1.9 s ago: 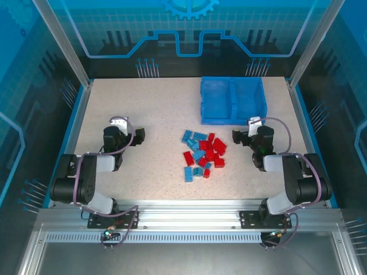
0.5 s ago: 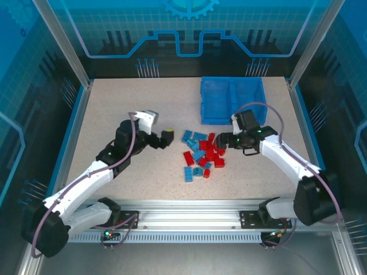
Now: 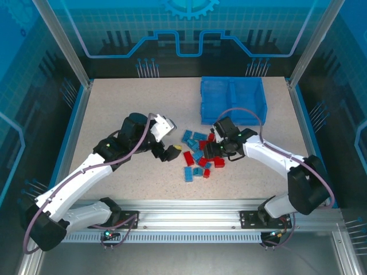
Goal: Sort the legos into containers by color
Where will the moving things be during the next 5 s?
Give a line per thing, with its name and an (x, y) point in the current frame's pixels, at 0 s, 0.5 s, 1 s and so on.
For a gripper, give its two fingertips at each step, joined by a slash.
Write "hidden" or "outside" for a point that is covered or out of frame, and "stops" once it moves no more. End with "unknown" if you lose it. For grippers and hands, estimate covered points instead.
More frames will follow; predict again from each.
red rectangular lego brick: (210, 155) (210, 155) (231, 122) (244, 103) (242, 110) hidden (242, 111) stops
robot's left gripper: (168, 129)/(180, 147) (168, 137)/(178, 157) (162, 138)/(172, 158) (157, 135)/(169, 155) (157, 135)/(170, 154) (168, 133)/(187, 133) (180, 132)/(192, 130) (181, 133)/(191, 133) (181, 137)/(187, 137) (204, 111)/(210, 111) (217, 102)/(223, 103)
robot's right gripper: (207, 153)/(220, 151) (206, 153)/(212, 151) (232, 113)/(238, 113) (245, 102)/(250, 103) (244, 101)/(252, 103) (213, 120)/(227, 119) (202, 155)/(217, 152) (204, 156)/(220, 152) (205, 154)/(221, 151) (216, 143)/(236, 141) (226, 146)/(246, 146)

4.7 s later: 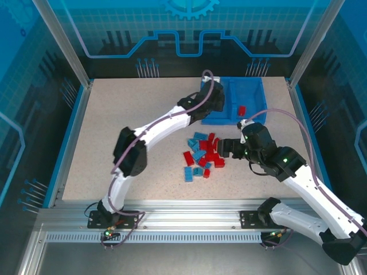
small red lego brick: (211, 137) (211, 137) (211, 137) (211, 137) (211, 137) (212, 136) (213, 134) hidden (251, 118) hidden hidden
robot's left gripper: (213, 98)/(219, 98) (215, 101)/(225, 103) (200, 99)/(212, 100) (164, 125)/(180, 142) (167, 146)/(175, 169) (166, 146)/(174, 169) (165, 147)/(174, 170) (163, 144)/(172, 167) (159, 144)/(169, 165) (163, 122)/(182, 132) (179, 129)/(198, 127)
robot's right gripper: (221, 144)/(241, 143) (227, 147)/(247, 147) (223, 147)/(244, 145) (212, 142)/(224, 142) (207, 132)/(215, 133) (209, 135)/(215, 136) (214, 125)/(218, 125) (251, 97)/(255, 99) (247, 106)/(253, 108) (249, 100)/(259, 105) (223, 130)/(241, 130)

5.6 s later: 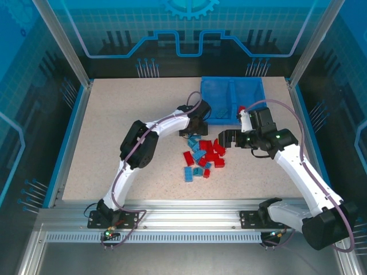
long blue lego brick: (194, 135) (194, 137) hidden hidden hidden (208, 101) stops
square red lego brick: (203, 145) (203, 145) (203, 145) (203, 145) (203, 145) (203, 145) (204, 146) hidden hidden (245, 104) (244, 106)
robot's left gripper: (186, 133)/(202, 133) (188, 135)/(199, 135) (208, 97)/(221, 99) (215, 93)/(226, 97) (213, 91)/(227, 96) (186, 93)/(204, 99) (162, 143)/(173, 166) (164, 150)/(170, 175) (162, 150)/(169, 174) (160, 148)/(168, 173) (157, 146)/(166, 170)
robot's right gripper: (221, 139)/(240, 139) (220, 139)/(239, 139) (227, 134)/(246, 135) (230, 137)/(250, 139) (230, 137)/(250, 139) (223, 139)/(242, 141) (201, 147)/(213, 146) (199, 146)/(204, 146) (212, 127)/(218, 127) (247, 103)/(252, 105) (245, 106)/(252, 109)

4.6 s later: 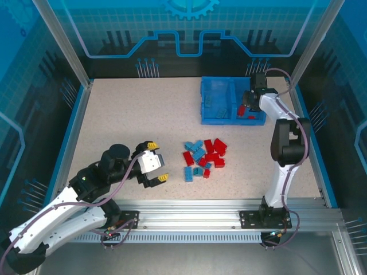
robot's left gripper: (159, 149)/(167, 173) (157, 146)/(166, 169) (156, 143)/(167, 165) (159, 123)/(180, 126) (173, 143)/(192, 138) (181, 148)/(193, 144) (179, 149)/(187, 147) (173, 147)/(179, 146) (191, 119)/(197, 118) (217, 85)/(223, 86) (214, 90)/(225, 92)
robot's right gripper: (247, 102)/(252, 104) (245, 106)/(252, 109) (247, 99)/(258, 104) (219, 115)/(234, 114) (219, 133)/(238, 129) (220, 133)/(238, 130) (219, 133)/(238, 131) (219, 133)/(238, 131) (218, 132)/(237, 131) (225, 132)/(244, 131) (228, 135)/(248, 134)

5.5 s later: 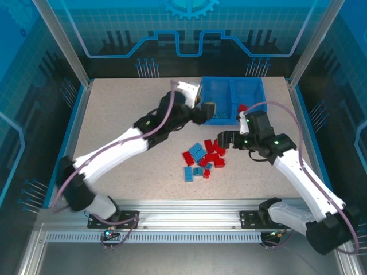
chunky red lego brick: (219, 163) (219, 163) (220, 163) (229, 141) (239, 117) (247, 105) (251, 108) hidden hidden hidden hidden
long blue lego brick: (188, 174) (188, 174) (188, 174) (188, 174) (188, 174) (188, 174) (188, 174) (188, 174) (188, 174) (185, 175) (177, 177)
robot's left gripper: (199, 100)/(212, 105) (168, 141)/(178, 164) (172, 151)/(176, 176) (170, 150)/(175, 176) (162, 141)/(172, 165) (158, 137)/(171, 160) (153, 125)/(174, 134) (164, 149)/(182, 140) (177, 172)/(192, 169) (177, 176)/(189, 174) (172, 177)/(179, 176)
robot's right gripper: (220, 138)/(239, 138) (216, 161)/(232, 160) (215, 161)/(226, 161) (224, 147)/(232, 147) (244, 97)/(252, 99) (243, 98)/(254, 101) (239, 90)/(255, 95) (211, 134)/(229, 130) (215, 136)/(234, 132) (215, 136)/(235, 132) (211, 140)/(229, 136)

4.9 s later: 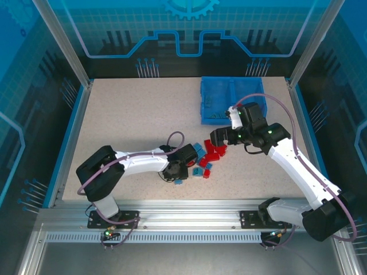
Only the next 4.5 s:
long blue lego brick: (178, 176) hidden hidden hidden (221, 98) stops
robot's left gripper: (174, 177)/(181, 176) (188, 145)/(195, 145) (212, 99)/(218, 100) (213, 97)/(223, 99) (201, 102)/(212, 107) (163, 143)/(175, 166) (161, 158)/(168, 182) stops
robot's right gripper: (213, 137)/(233, 133) (207, 145)/(224, 140) (223, 136)/(244, 133) (225, 137)/(245, 135) (217, 142)/(237, 141) (203, 160)/(219, 159) (197, 160)/(208, 160) (201, 159)/(207, 159) (198, 160)/(209, 159) (199, 160)/(206, 160)

